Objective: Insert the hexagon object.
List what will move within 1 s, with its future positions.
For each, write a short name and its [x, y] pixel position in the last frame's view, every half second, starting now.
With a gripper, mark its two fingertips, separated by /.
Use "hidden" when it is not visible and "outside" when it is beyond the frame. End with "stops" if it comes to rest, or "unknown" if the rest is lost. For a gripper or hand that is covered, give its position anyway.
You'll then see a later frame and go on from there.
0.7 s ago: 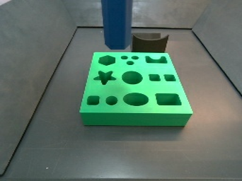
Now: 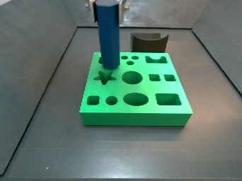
blue hexagonal peg: [109, 35] [103, 31] [109, 43]
green shape board: [135, 88] [135, 88] [140, 90]
robot gripper: [96, 22]/[121, 23] [90, 19]/[113, 22] [97, 32]/[118, 35]

